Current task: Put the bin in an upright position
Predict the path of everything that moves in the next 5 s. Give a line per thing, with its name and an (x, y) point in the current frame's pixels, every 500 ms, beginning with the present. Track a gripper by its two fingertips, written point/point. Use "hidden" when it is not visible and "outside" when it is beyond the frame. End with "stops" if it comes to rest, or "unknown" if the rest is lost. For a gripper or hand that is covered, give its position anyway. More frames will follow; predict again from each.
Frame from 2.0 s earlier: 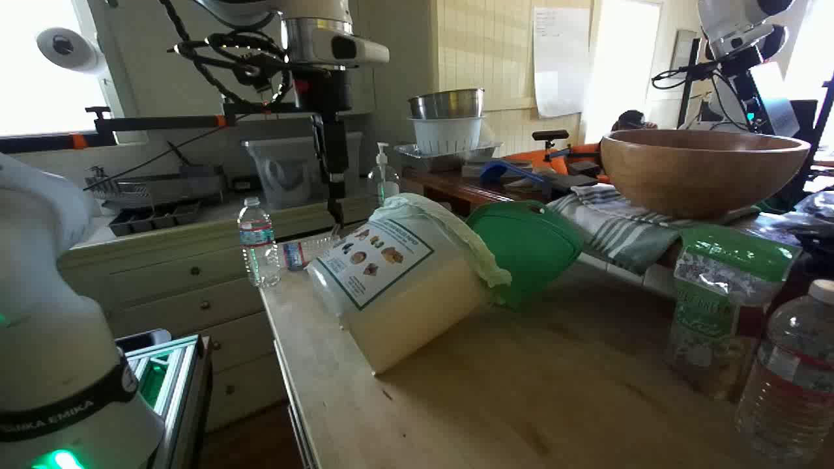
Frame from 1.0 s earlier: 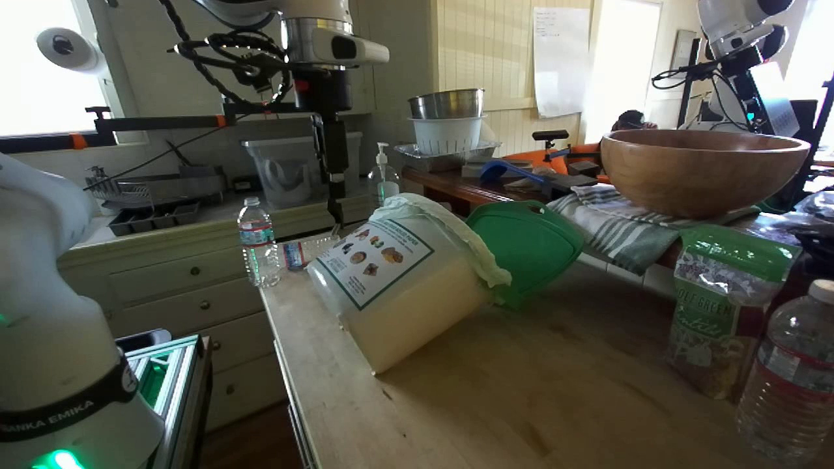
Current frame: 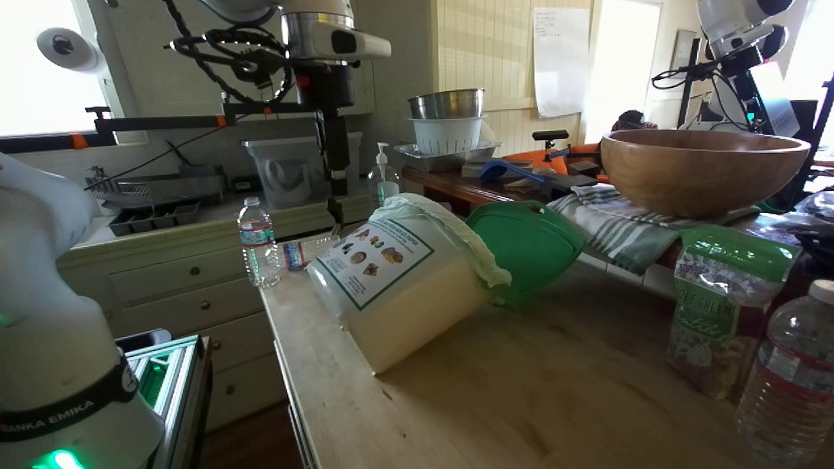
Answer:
white compost bin with green lid: (435, 276) (435, 276) (435, 276) (435, 276) (435, 276) (435, 276) (432, 276) (423, 277) (410, 280) (410, 278) (405, 275)
gripper: (340, 196)/(332, 182) (369, 167)/(366, 156) (390, 176)/(392, 165) (391, 177)/(399, 165) (398, 192)/(421, 175) (413, 205)/(438, 189) (421, 219)/(445, 205) (417, 224)/(433, 218) (420, 222)/(431, 219) (423, 217)/(433, 214) (423, 214)/(432, 207)

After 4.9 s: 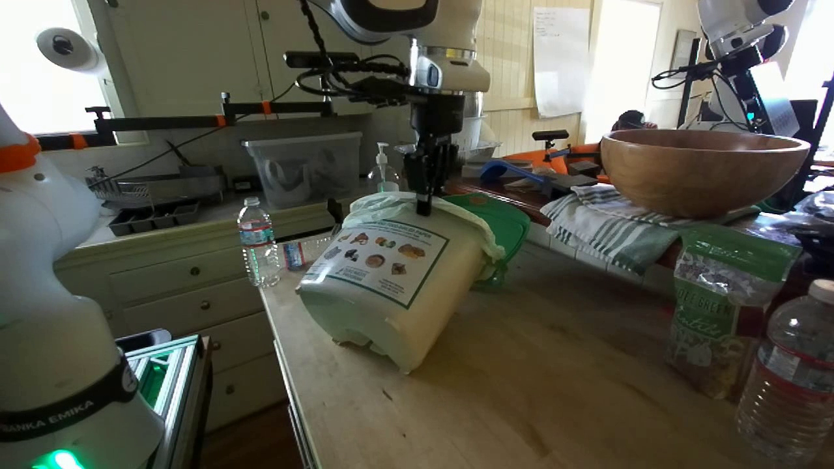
white compost bin with green lid: (408, 275) (397, 276) (395, 278) stops
gripper: (425, 215)/(433, 209) (415, 213)/(422, 203) (404, 204)/(411, 191) (402, 194)/(415, 170) (390, 181)/(413, 170) (387, 189)/(410, 193) (404, 185)/(418, 190) (411, 202)/(421, 208) (410, 213)/(416, 224) (396, 214)/(401, 229) (401, 226)/(403, 231)

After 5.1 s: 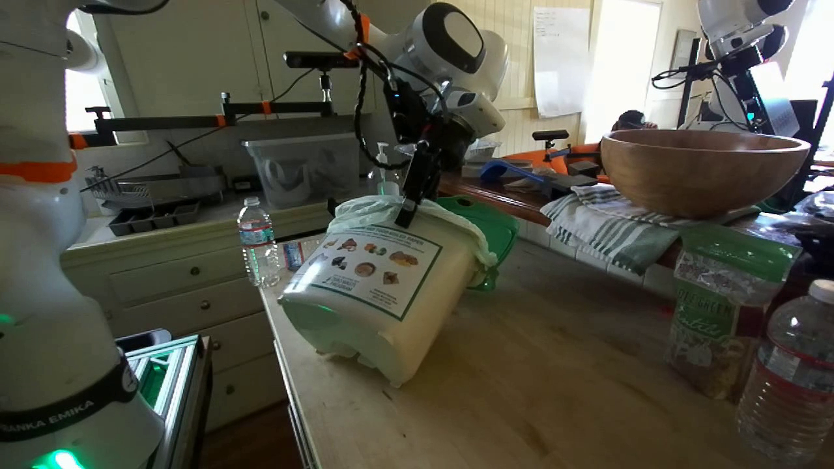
white compost bin with green lid: (392, 283) (415, 262) (428, 239) (439, 220) (442, 211) (438, 208) stops
gripper: (402, 226)/(404, 230) (424, 215)/(425, 217) (425, 208)/(427, 208) (422, 212)/(426, 210) (418, 221)/(422, 218) (406, 245)/(411, 241) (405, 259)/(423, 240) (401, 245)/(429, 210) (396, 231)/(422, 196) (377, 233)/(407, 200) (354, 226)/(373, 196)

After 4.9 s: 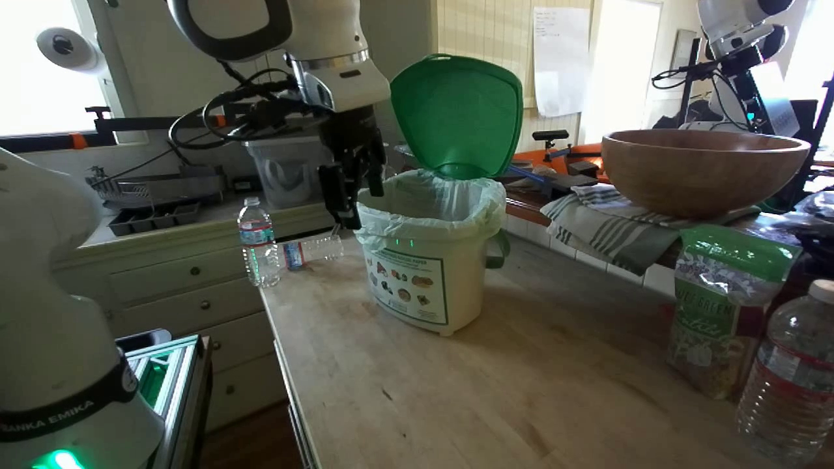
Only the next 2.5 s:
gripper: (356, 228)/(377, 198) (345, 210)/(347, 185) (350, 184)/(335, 170) (355, 154)/(336, 146) (365, 139)/(345, 133) (365, 139)/(345, 133)

